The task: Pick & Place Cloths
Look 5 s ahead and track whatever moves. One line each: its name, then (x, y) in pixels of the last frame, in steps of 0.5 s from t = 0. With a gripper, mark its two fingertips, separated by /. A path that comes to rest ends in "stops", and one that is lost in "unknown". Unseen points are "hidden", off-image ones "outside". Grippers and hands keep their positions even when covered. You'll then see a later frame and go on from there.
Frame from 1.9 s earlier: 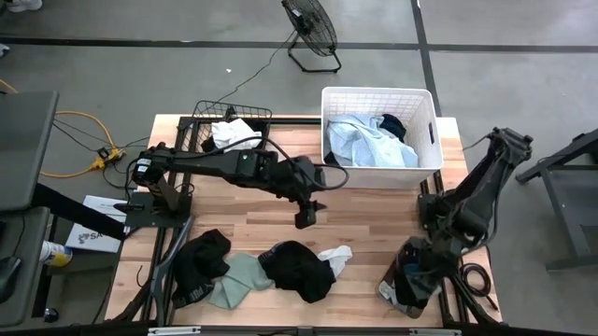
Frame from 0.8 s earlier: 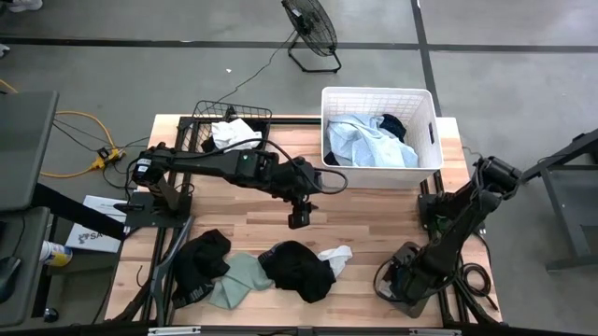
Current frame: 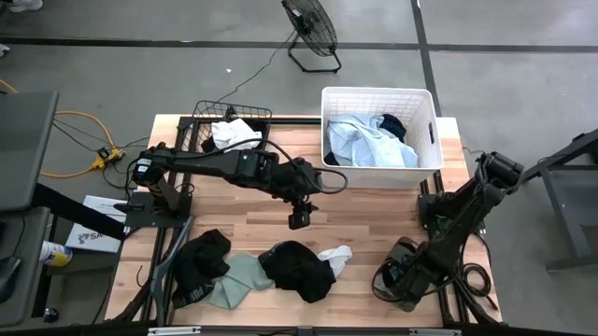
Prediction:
black underwear with lettered waistband: (199, 267) (199, 267) (199, 267) (199, 267) (199, 267) (199, 267) (199, 267) (199, 267) (200, 265) (207, 256) (239, 227)
robot's left gripper: (316, 192)/(317, 208) (313, 193)/(315, 208) (279, 192)/(284, 207) (253, 205)/(262, 219) (220, 226)/(234, 239) (189, 243)/(208, 259) (185, 259)/(203, 274) (190, 261)/(198, 268) (196, 261)/(196, 261) (204, 244)/(204, 245) (230, 219)/(230, 220)
robot's right gripper: (404, 281)/(410, 273) (410, 280)/(419, 266) (405, 266)/(413, 253) (399, 249)/(407, 236) (400, 244)/(407, 231) (401, 242)/(408, 229) stops

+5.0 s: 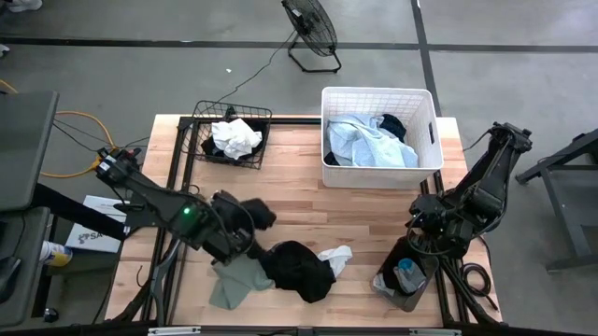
black underwear with lettered waistband: (239, 227) (251, 193) (257, 160) (242, 134) (238, 128) (237, 134) stops
robot's left gripper: (230, 219)/(230, 220) (246, 190)/(246, 190) (247, 138)/(248, 138) (235, 107)/(235, 107) (231, 99)/(231, 100) (224, 112)/(225, 112) (214, 128)/(215, 128) (225, 134)/(225, 134) (226, 141)/(227, 141) (219, 133)/(226, 137) (213, 125)/(224, 131)
robot's right gripper: (398, 240)/(405, 226) (398, 240)/(405, 226) (397, 238)/(404, 225) (396, 235)/(404, 225) (393, 232)/(402, 223) (393, 231)/(402, 223) (392, 229)/(402, 222) stops

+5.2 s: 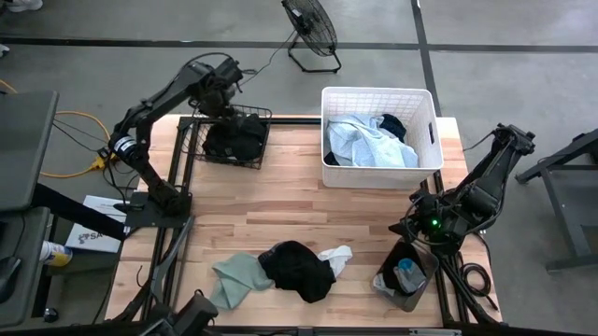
robot's left gripper: (216, 119)/(228, 125) (234, 126)/(234, 126) (235, 144)/(235, 144) (232, 144)/(232, 144) (229, 130)/(229, 130) (232, 139)/(241, 144) (246, 166)/(255, 174) (260, 196)/(270, 205) (264, 224)/(274, 231) (272, 235)/(281, 243) (273, 249)/(281, 257)
robot's right gripper: (389, 227)/(399, 221) (389, 228)/(399, 221) (388, 229)/(398, 222) (387, 229)/(398, 223) (387, 230)/(398, 224) (389, 234)/(399, 226) (391, 237)/(401, 228) (393, 241)/(402, 230) (386, 246)/(389, 229) (375, 250)/(375, 230) (373, 252)/(374, 231)

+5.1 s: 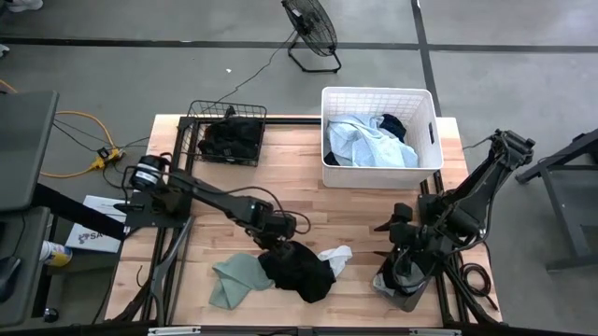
black cloth: (298, 270) (300, 272) (301, 273) (299, 266) (288, 238) (275, 192) (261, 160) (248, 140) (243, 138) (238, 136) (234, 134)
white cloth with tag: (327, 261) (327, 261) (327, 261) (325, 260) (316, 255) (312, 252) stops
robot's left gripper: (272, 250)/(281, 258) (276, 253)/(283, 259) (277, 254)/(278, 254) (279, 240)/(279, 240) (284, 215)/(284, 215) (264, 154)/(264, 154) (239, 106)/(239, 106) (227, 79)/(227, 79) (225, 84)/(225, 84) (210, 114)/(210, 114) (212, 135)/(212, 135)
robot's right gripper: (373, 252)/(374, 232) (373, 251)/(374, 232) (373, 251)/(375, 231) (373, 251)/(375, 232) (373, 250)/(375, 230) (373, 249)/(375, 229) (370, 244)/(373, 225) (365, 236)/(370, 218) (361, 228)/(368, 210) stops

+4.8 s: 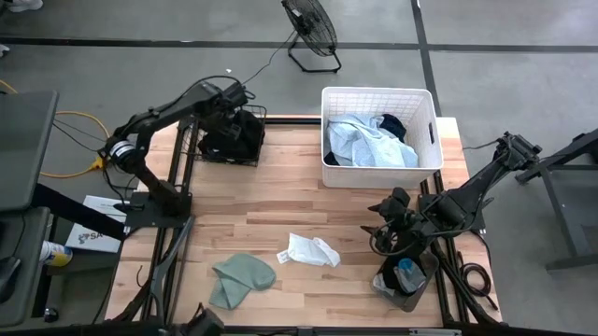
robot's left gripper: (211, 130)/(211, 130) (211, 136)/(213, 136) (205, 121)/(219, 124) (254, 116)/(265, 115) (241, 126)/(253, 131) (241, 128)/(252, 132) (226, 136)/(238, 138) (227, 116)/(239, 118) (236, 125)/(246, 131) (235, 166)/(241, 176) (242, 197)/(245, 209)
robot's right gripper: (361, 226)/(368, 209) (361, 226)/(368, 210) (360, 226)/(368, 211) (349, 210)/(358, 195) (330, 195)/(336, 183) (332, 203)/(339, 195) (332, 195)/(340, 188) (332, 202)/(339, 193) (333, 219)/(337, 205) (324, 253)/(328, 237) (319, 259)/(320, 242)

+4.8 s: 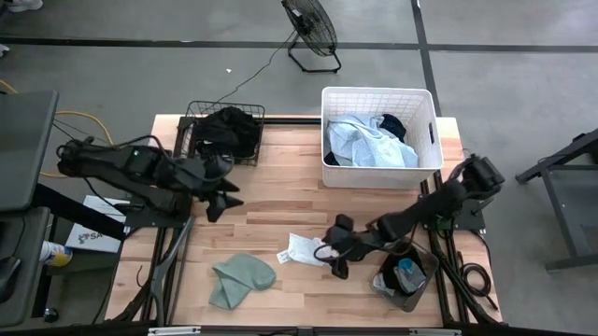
white cloth with tag: (310, 251) (313, 255) (316, 259) (325, 265) (364, 276) (419, 274) (412, 277) (406, 280) stops
robot's left gripper: (240, 189)/(243, 201) (242, 198)/(245, 210) (242, 197)/(246, 209) (243, 195)/(247, 207) (245, 195)/(249, 206) (245, 195)/(249, 206) (245, 196)/(249, 207) (244, 198)/(248, 209) (244, 200)/(246, 212) (243, 203)/(245, 215) (231, 207)/(234, 219)
robot's right gripper: (319, 260)/(321, 243) (319, 258)/(321, 241) (322, 257)/(324, 249) (333, 273)/(333, 273) (370, 278)/(370, 278) (434, 275)/(434, 275) (415, 266)/(415, 266) (403, 274)/(403, 274) (403, 281)/(406, 277) (398, 283)/(411, 273) (396, 279)/(408, 270)

